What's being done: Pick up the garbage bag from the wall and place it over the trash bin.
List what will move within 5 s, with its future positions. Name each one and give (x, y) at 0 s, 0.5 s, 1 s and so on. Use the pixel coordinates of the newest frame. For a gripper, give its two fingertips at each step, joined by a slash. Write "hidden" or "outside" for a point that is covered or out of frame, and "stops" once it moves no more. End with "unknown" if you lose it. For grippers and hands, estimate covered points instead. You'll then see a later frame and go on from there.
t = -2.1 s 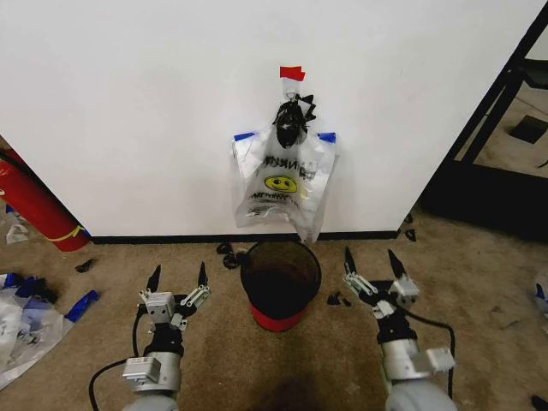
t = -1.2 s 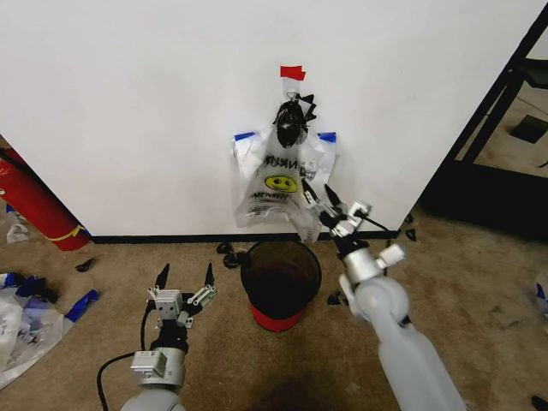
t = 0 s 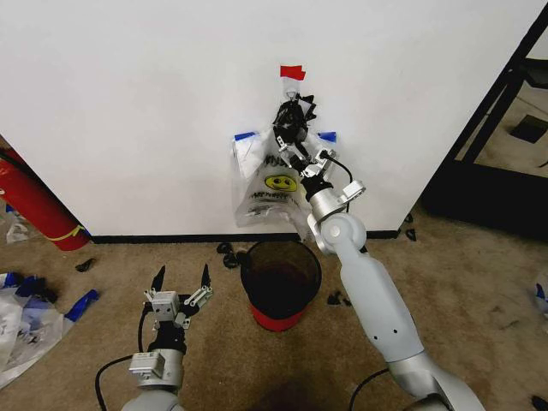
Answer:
translucent smiley garbage bag with blue handles: (283, 178) (283, 178) (283, 178) (284, 178) (288, 180) (294, 187) (299, 197) (303, 206) stops
robot's left gripper: (166, 267)/(205, 265) (168, 267)/(207, 265) (167, 267)/(206, 265) (167, 266)/(206, 264) (168, 266)/(207, 264) (170, 264)/(209, 262) (169, 262)/(209, 260) (170, 262)/(210, 260) (169, 263)/(209, 261) (170, 265)/(210, 262) (188, 244)/(226, 242)
robot's right gripper: (295, 139)/(278, 129) (289, 133)/(279, 127) (288, 134)/(288, 133) (297, 144)/(297, 144) (300, 188)/(299, 188) (309, 222)/(309, 222) (315, 249)/(315, 249) (310, 280)/(310, 280) (318, 301)/(318, 301) (314, 317)/(313, 317) (320, 271)/(320, 271)

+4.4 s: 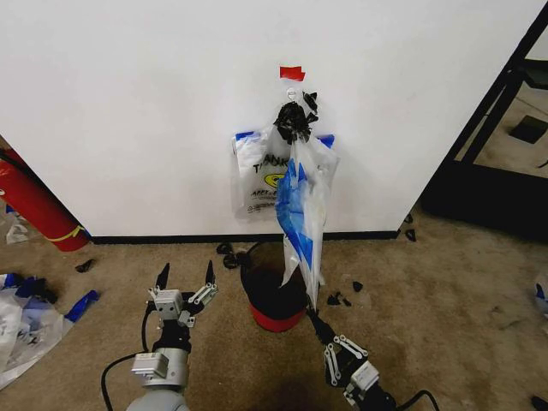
translucent smiley garbage bag with blue handles: (305, 209) (305, 205) (306, 200) (306, 197) (305, 197) (303, 197) (301, 197) (298, 197) stops
robot's left gripper: (170, 265)/(210, 262) (179, 254)/(218, 252) (240, 229)/(273, 230) (274, 220)/(302, 213) (278, 215)/(295, 210) (283, 212)/(286, 212) (275, 205)/(275, 205) (273, 208)/(274, 208) stops
robot's right gripper: (314, 314)/(314, 314) (319, 286)/(319, 286) (329, 263)/(329, 263) (335, 263)/(335, 263) (337, 262)/(337, 262) (337, 262)/(337, 262) (339, 258)/(335, 260) (366, 242)/(339, 250) (342, 209)/(308, 228) (314, 208)/(298, 219) (308, 215)/(307, 216)

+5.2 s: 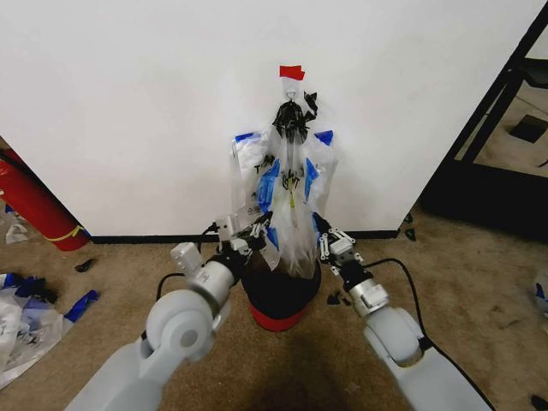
translucent smiley garbage bag with blue handles: (295, 200) (299, 203) (302, 205) (304, 204) (305, 204) (306, 204) (305, 204) (292, 217) (287, 238) (285, 257) (283, 260)
robot's left gripper: (272, 212)/(272, 212) (261, 231)/(263, 231) (264, 234)/(264, 234) (262, 223)/(275, 221) (259, 221)/(286, 217) (271, 215)/(282, 213) (276, 214)/(276, 214) (251, 224)/(251, 224) (245, 248)/(245, 248) (251, 261)/(251, 261) (241, 267)/(241, 267)
robot's right gripper: (313, 216)/(313, 216) (334, 228)/(334, 228) (337, 235)/(337, 235) (336, 232)/(336, 232) (338, 231)/(338, 231) (341, 229)/(341, 229) (342, 229)/(341, 230) (339, 240)/(339, 240) (332, 256)/(332, 256) (329, 266)/(329, 266) (335, 275)/(335, 275)

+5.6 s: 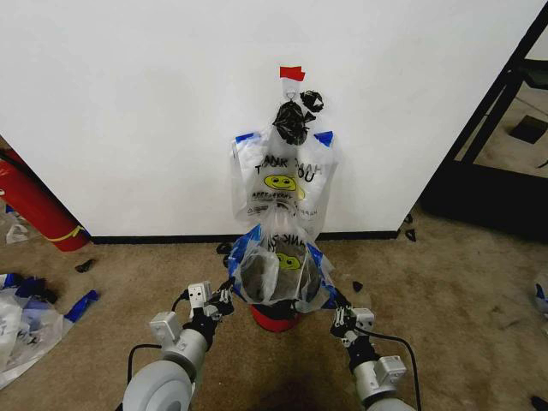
translucent smiley garbage bag with blue handles: (282, 264) (281, 266) (280, 268) (279, 271) (279, 273) (280, 273) (281, 273) (281, 273) (281, 274) (282, 276) (283, 277)
robot's left gripper: (233, 279)/(233, 279) (233, 297)/(233, 297) (230, 292)/(230, 292) (236, 287)/(236, 287) (233, 290)/(234, 290) (217, 297)/(235, 296) (205, 286)/(239, 287) (212, 237)/(244, 242) (243, 211)/(270, 221) (251, 235)/(275, 247) (254, 241)/(271, 247)
robot's right gripper: (336, 291)/(335, 291) (336, 296)/(336, 296) (334, 287)/(334, 287) (327, 284)/(327, 284) (327, 281)/(327, 281) (349, 285)/(332, 286) (377, 292)/(343, 297) (392, 291)/(357, 295) stops

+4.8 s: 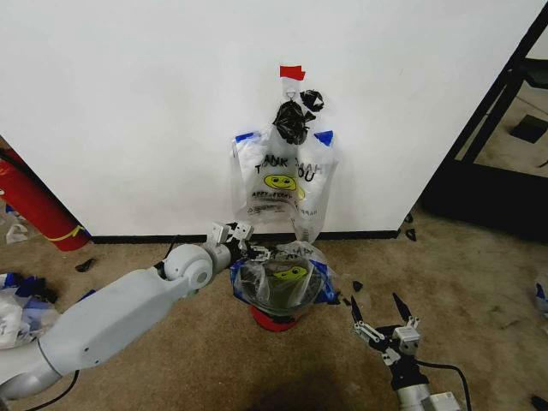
translucent smiley garbage bag with blue handles: (283, 277) (284, 277) (277, 275) (264, 272) (260, 273) (260, 276) (257, 277) stops
red trash bin with black rim: (280, 285) (282, 285) (277, 284) (267, 282) (262, 283) (261, 284) (258, 284) stops
robot's left gripper: (253, 236)/(274, 246) (257, 244)/(266, 247) (256, 246)/(257, 246) (227, 247)/(228, 247) (222, 272)/(223, 271) (224, 273)/(225, 272) (215, 270)/(230, 261) (195, 262)/(228, 252) (222, 254)/(255, 255) (220, 249)/(254, 251) (219, 250)/(252, 252)
robot's right gripper: (391, 294)/(355, 298) (391, 294)/(355, 297) (392, 293)/(356, 297) (388, 291)/(352, 294) (386, 290)/(350, 294) (379, 291)/(344, 294) (378, 287)/(342, 289) (370, 270)/(336, 271) (340, 264)/(309, 265) (311, 264)/(281, 262) (300, 274)/(276, 270)

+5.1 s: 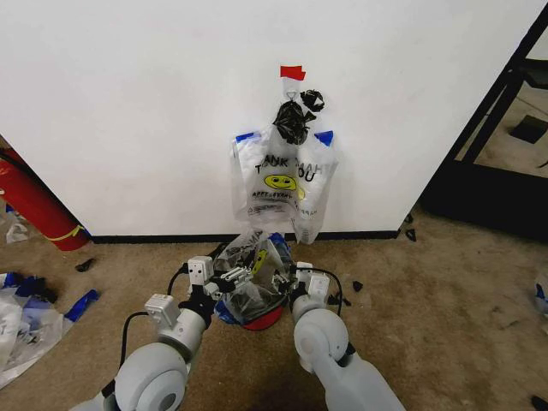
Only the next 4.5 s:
robot's left gripper: (219, 251)/(252, 252) (220, 253)/(253, 253) (220, 253)/(253, 253) (232, 231)/(267, 240) (238, 233)/(267, 261) (244, 241)/(266, 263) (247, 241)/(254, 248) (249, 246)/(249, 246) (252, 243)/(259, 249) (254, 237)/(257, 240)
robot's right gripper: (299, 275)/(277, 271) (290, 276)/(285, 274) (290, 275)/(289, 275) (294, 268)/(294, 268) (284, 270)/(283, 270) stops

